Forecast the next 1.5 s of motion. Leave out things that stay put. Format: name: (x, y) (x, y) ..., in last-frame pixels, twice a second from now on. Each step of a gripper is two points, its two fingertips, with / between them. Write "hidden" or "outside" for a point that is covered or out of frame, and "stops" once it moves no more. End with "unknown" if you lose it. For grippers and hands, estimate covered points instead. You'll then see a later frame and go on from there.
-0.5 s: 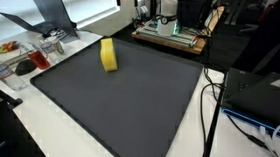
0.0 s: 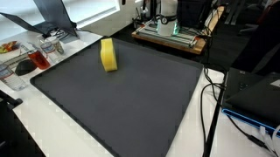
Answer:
gripper: (124, 5)/(143, 10) (118, 5)/(137, 11) (107, 10)/(124, 14) (95, 9)/(107, 10)

